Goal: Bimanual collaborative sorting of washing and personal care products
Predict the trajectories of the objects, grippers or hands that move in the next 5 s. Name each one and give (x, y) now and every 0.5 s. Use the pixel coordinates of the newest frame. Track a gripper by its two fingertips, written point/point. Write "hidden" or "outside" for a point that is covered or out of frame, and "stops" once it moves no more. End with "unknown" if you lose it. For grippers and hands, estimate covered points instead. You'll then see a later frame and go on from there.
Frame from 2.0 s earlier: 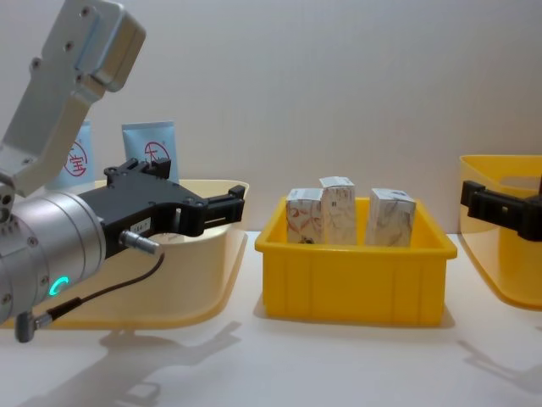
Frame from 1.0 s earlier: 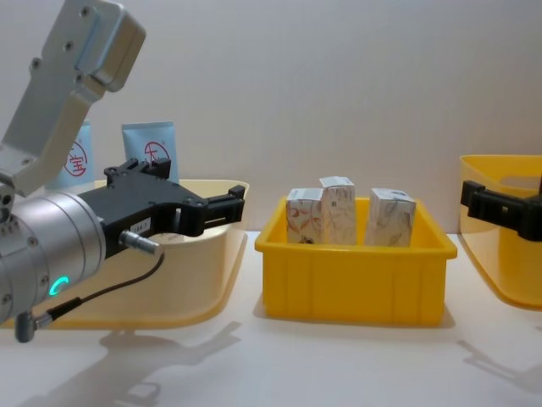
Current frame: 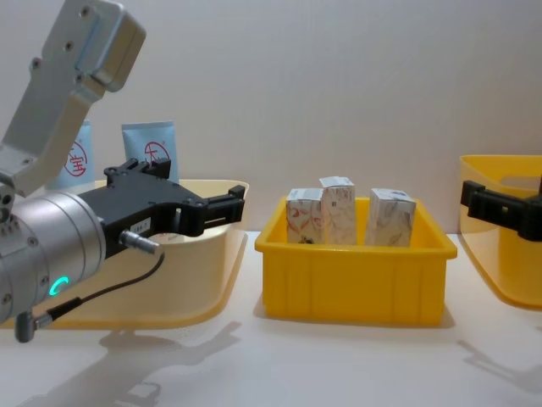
left gripper: (163, 170)/(238, 203) (157, 171)/(231, 202) (150, 172)/(223, 202) (139, 175)/(212, 203) (113, 184)/(187, 204) (103, 187)/(175, 196) (112, 185)/(180, 188) (131, 183)/(193, 182) (139, 182)/(196, 180) (156, 181)/(186, 180) (165, 180)/(183, 180)

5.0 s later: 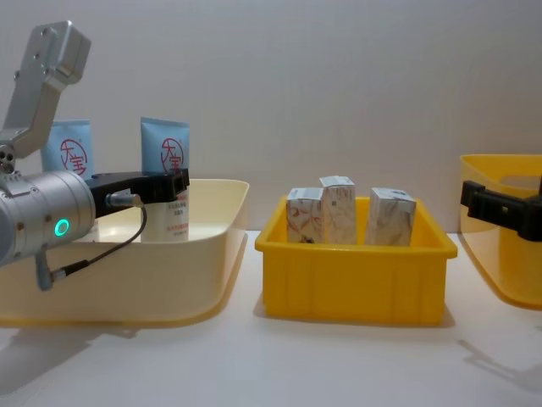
blue and white facial cleanser tube: (165, 203) (161, 169) (155, 102) (189, 73) (252, 70) (305, 81) (324, 85) (329, 85) stops
left gripper: (165, 180)/(183, 180) (163, 146)/(180, 145) (155, 81)/(173, 78) (186, 51)/(206, 46) (243, 49)/(268, 43) (297, 57)/(324, 53) (316, 58)/(344, 54) (322, 58)/(349, 54) stops
right gripper: (468, 194)/(540, 186) (468, 194)/(540, 186) (468, 194)/(540, 186) (468, 194)/(540, 186) (468, 194)/(540, 186) (468, 194)/(540, 186) (459, 182)/(536, 173) (421, 151)/(491, 143) (364, 143)/(432, 133) (331, 149)/(394, 138) (304, 157)/(363, 146)

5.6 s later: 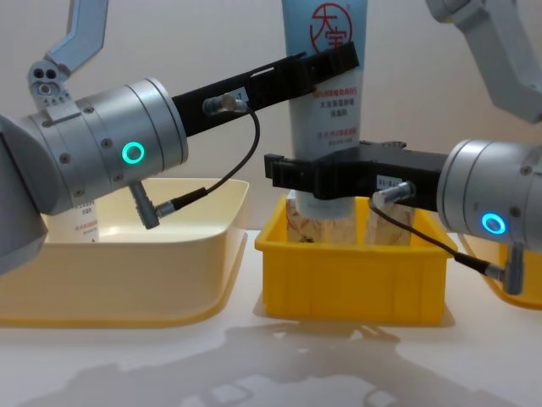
blue and white facial cleanser tube: (325, 87) (326, 88) (327, 88) (336, 85) (397, 72) (487, 53) hidden hidden hidden hidden hidden
left gripper: (323, 59)/(351, 55) (322, 59)/(355, 54) (311, 63)/(365, 52) (296, 67)/(374, 49) (290, 69)/(376, 47) stops
right gripper: (271, 167)/(326, 156) (270, 166)/(311, 158) (271, 166)/(304, 159) (282, 162)/(313, 156) (343, 146)/(374, 141) (431, 122)/(462, 118) (482, 115)/(506, 112) (521, 129)/(536, 127) (532, 142)/(540, 140) (522, 150)/(540, 146) (518, 151)/(540, 146)

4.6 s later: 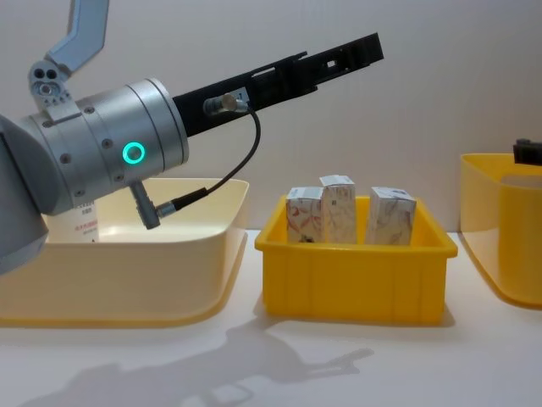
left gripper: (290, 69)/(376, 47) (290, 69)/(376, 47) (290, 69)/(376, 47) (288, 73)/(373, 54) (263, 107)/(342, 102) (232, 148)/(303, 159) (189, 166)/(262, 193) (167, 169)/(242, 202) stops
right gripper: (519, 152)/(540, 147) (518, 151)/(540, 145) (505, 120)/(540, 117) (493, 105)/(540, 103) (482, 135)/(540, 131) (472, 176)/(540, 169) (468, 192)/(540, 184) (466, 193)/(540, 184) (442, 185)/(517, 177) (412, 178)/(484, 170) (379, 181)/(447, 173)

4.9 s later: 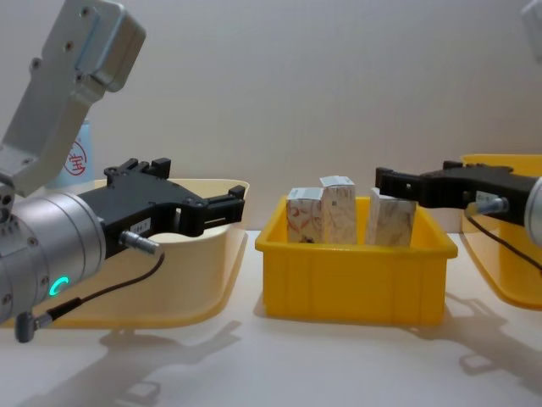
white patterned carton: (388, 241) (388, 241) (388, 241) (388, 241) (386, 241) (383, 242) (391, 198) (403, 143) (457, 82) hidden hidden
right gripper: (382, 179)/(450, 171) (368, 188)/(435, 180) (361, 198)/(428, 190) (355, 210)/(421, 205) (358, 217)/(411, 212) (365, 219)/(398, 215) (377, 175)/(406, 172) (390, 120)/(418, 118) (444, 60)/(473, 59) outside outside

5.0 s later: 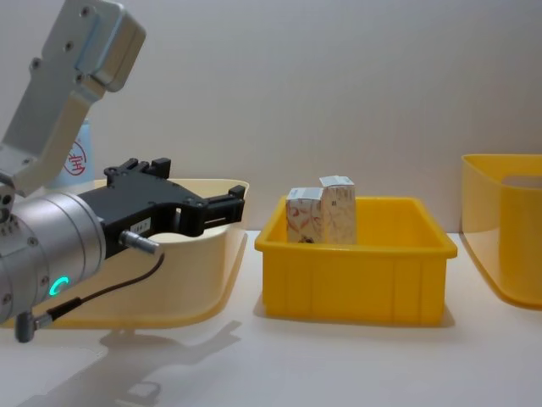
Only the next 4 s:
right gripper: outside outside outside (531, 148)/(540, 145) (524, 139)/(540, 137) (515, 98)/(540, 98) (506, 93)/(540, 93) (492, 132)/(540, 129) (473, 182)/(540, 175)

